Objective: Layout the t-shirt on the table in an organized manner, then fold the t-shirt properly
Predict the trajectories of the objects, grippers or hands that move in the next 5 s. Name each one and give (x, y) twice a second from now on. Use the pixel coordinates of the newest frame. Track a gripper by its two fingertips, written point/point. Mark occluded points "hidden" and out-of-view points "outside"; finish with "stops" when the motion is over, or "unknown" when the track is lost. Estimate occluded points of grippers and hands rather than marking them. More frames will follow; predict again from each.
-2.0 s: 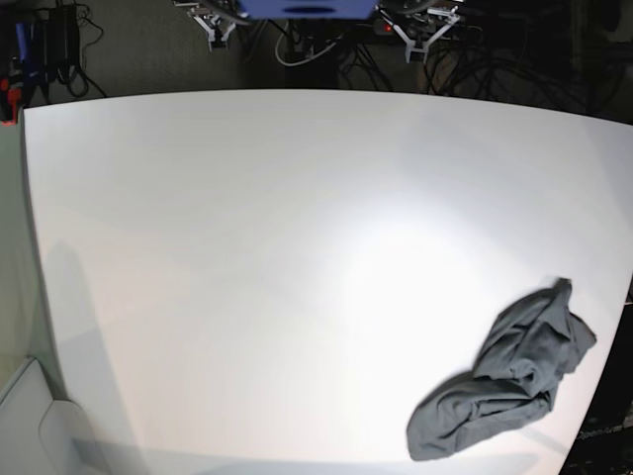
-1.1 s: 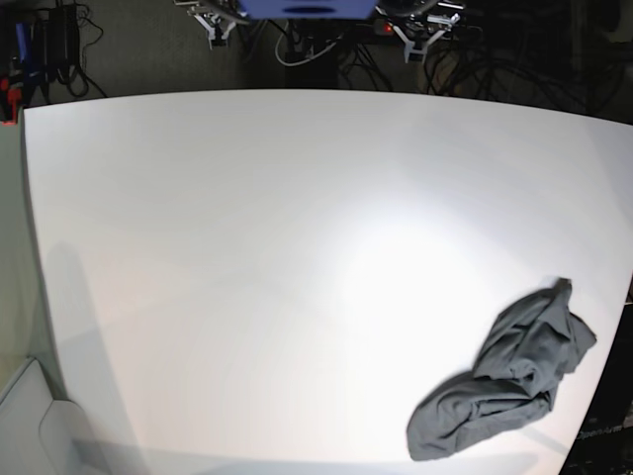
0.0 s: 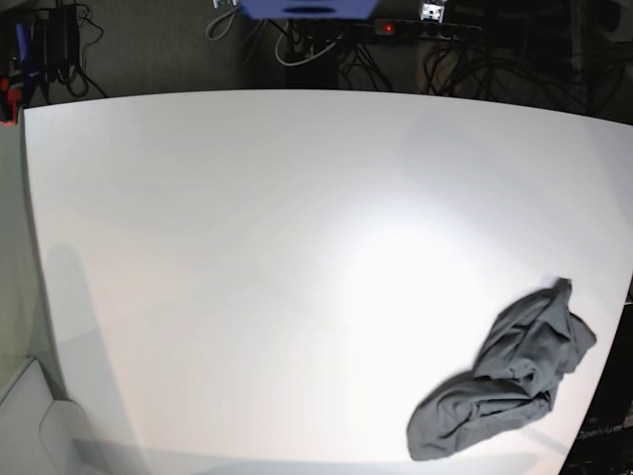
robot's left gripper: outside (446, 16)/(446, 16) (487, 73)/(487, 73) (550, 135)/(531, 135) (574, 225)/(548, 230) (616, 290)/(593, 301) (615, 298)/(594, 308) (607, 293)/(587, 303) (622, 297)/(589, 313) (603, 299)/(570, 311) (590, 300)/(559, 312)
robot's right gripper: outside (241, 7)/(239, 8) (227, 74)/(225, 75) (217, 126)/(215, 127) (215, 190)/(213, 190) (216, 204)/(214, 204) (216, 202)/(214, 203) (216, 201)/(214, 202) (217, 195)/(214, 195) (242, 197)/(240, 198) (242, 197)/(240, 198)

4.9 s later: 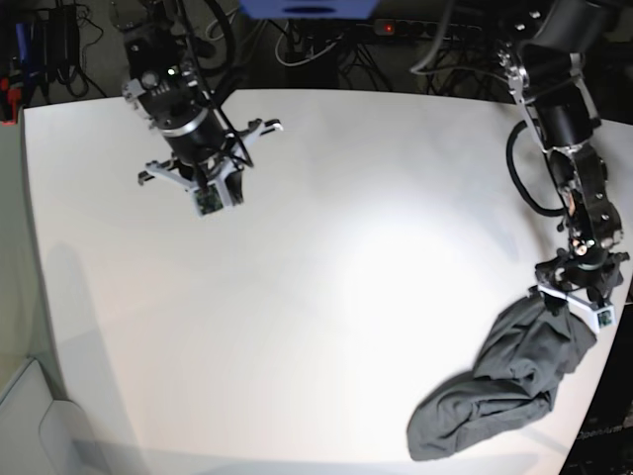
dark grey t-shirt: (506, 379) (506, 379) (506, 379) (506, 379) (506, 379) (506, 379) (454, 353) (401, 330) (390, 343) (363, 376) (296, 374)
robot's left gripper: (588, 299)/(556, 310) (585, 299)/(555, 311) (578, 299)/(549, 313) (570, 293)/(542, 307) (567, 295)/(545, 305) (558, 305)/(555, 307) (497, 368)/(495, 368) (407, 419)/(404, 419) outside/(419, 473) outside outside
robot's right gripper: (242, 197)/(240, 198) (242, 197)/(240, 197) (239, 194)/(237, 195) (239, 194)/(237, 195) (236, 186)/(235, 187) (236, 187)/(234, 188) (236, 187)/(234, 187) (228, 184)/(226, 184) (219, 180)/(217, 181) stops

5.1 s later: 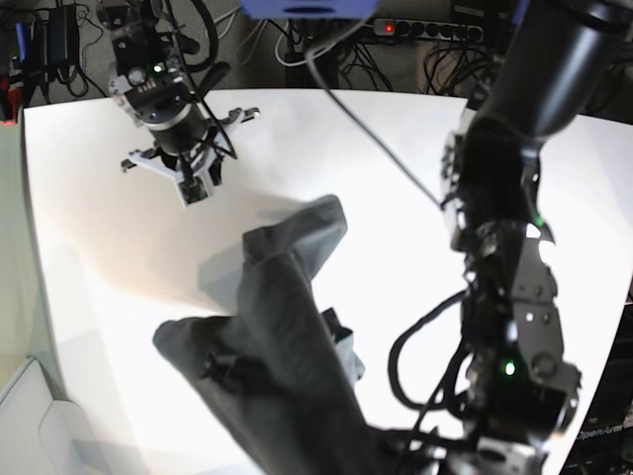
dark grey t-shirt: (287, 374) (329, 357) (370, 339) (404, 326) (404, 326) (410, 320) (433, 307) (466, 291) (475, 284) (475, 279) (471, 274)
robot's left gripper: outside outside outside (487, 336)/(450, 320) (488, 270)/(443, 263) (457, 267)/(453, 266) (565, 297)/(559, 297) outside/(628, 259) outside/(598, 232) (623, 205)/(582, 207) outside/(598, 186)
robot's right gripper: (220, 179)/(218, 180) (226, 182)/(224, 183) (226, 181)/(225, 181) (228, 182)/(225, 183) (243, 175)/(236, 178) (240, 174)/(233, 177) (262, 208)/(255, 211) (341, 220)/(335, 224) (408, 234)/(391, 249) (397, 235)/(382, 249) (395, 244)/(380, 257)

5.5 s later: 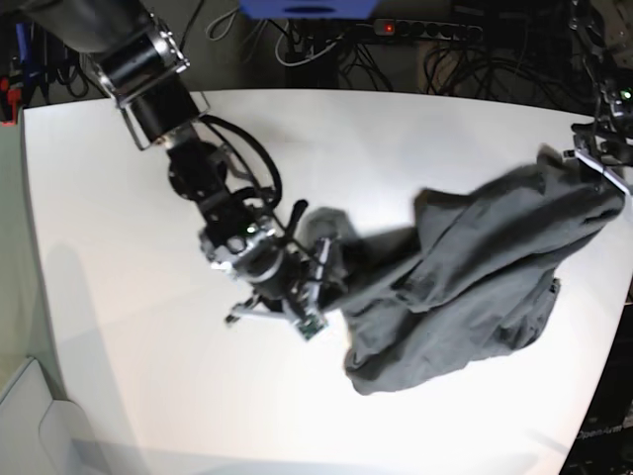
dark grey t-shirt: (467, 269) (407, 276) (347, 283) (298, 289) stops
robot's left gripper: outside/(601, 186) outside/(597, 187) outside/(600, 157) outside/(619, 144) outside/(620, 143) outside/(616, 140) outside/(617, 149) outside/(617, 148) outside/(619, 153) outside/(617, 160) outside/(617, 161)
robot's right gripper: (320, 298)/(318, 299) (183, 378)/(180, 379) (108, 341)/(105, 341) (124, 339)/(112, 338) (202, 313)/(188, 316) (246, 294)/(234, 297) (271, 300)/(258, 304) (270, 296)/(257, 300) (262, 298)/(250, 302) (255, 297)/(243, 302) (252, 291)/(243, 295)

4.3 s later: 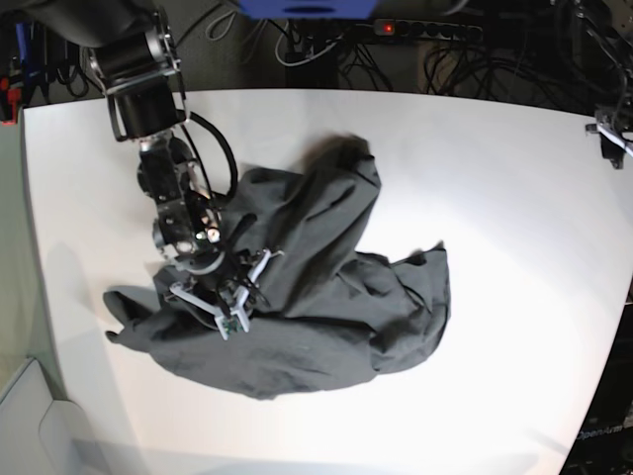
dark grey t-shirt: (295, 290) (294, 290) (294, 291) (278, 284) (263, 277) (259, 270) (257, 266) (257, 265) (257, 265) (257, 265) (263, 265)
robot's left gripper: outside/(620, 161) outside/(617, 160) outside/(617, 161) outside/(618, 173) outside/(614, 181) outside/(613, 192) (616, 272)/(564, 263) (470, 340)/(424, 331) (450, 320)/(407, 319) (457, 312)/(413, 315) (452, 309)/(410, 314)
robot's right gripper: (254, 297)/(243, 302) (253, 288)/(242, 292) (246, 306)/(244, 307) (123, 341)/(121, 341) (39, 255)/(37, 255) (59, 205)/(49, 204) (59, 191)/(31, 185) (65, 197)/(38, 190) (61, 205)/(33, 198) (58, 215)/(31, 208) (57, 213)/(29, 206)

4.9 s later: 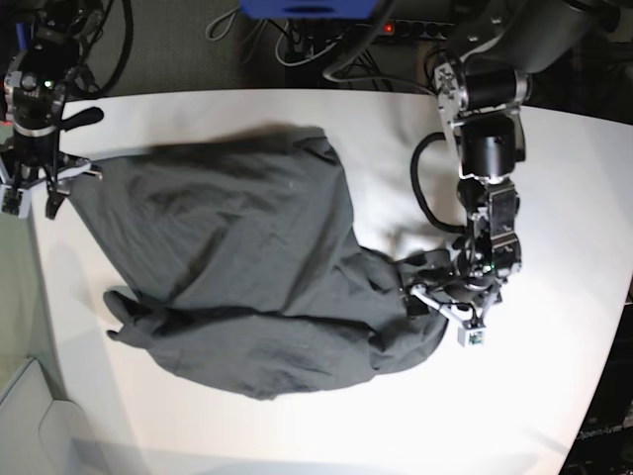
dark grey t-shirt: (257, 265) (279, 264) (309, 266) (350, 274) (351, 274) (351, 274) (351, 274) (351, 274) (355, 277) (368, 288) (392, 262)
robot's left gripper: (455, 306)/(412, 310) (432, 307)/(430, 308) (517, 357)/(515, 358) (534, 355)/(530, 356) (564, 343)/(514, 355) (468, 362)/(418, 367) (423, 347)/(390, 348) (428, 323)/(400, 323) (447, 303)/(420, 303) (471, 265)/(444, 265) (481, 243)/(450, 239)
robot's right gripper: (57, 214)/(29, 206) (57, 213)/(29, 206) (54, 218)/(26, 211) (55, 217)/(27, 210) (69, 220)/(41, 215) (166, 211)/(134, 214) (204, 198)/(173, 204) (211, 192)/(182, 197) (201, 214)/(174, 219) (173, 267)/(149, 270) (151, 311)/(149, 312)

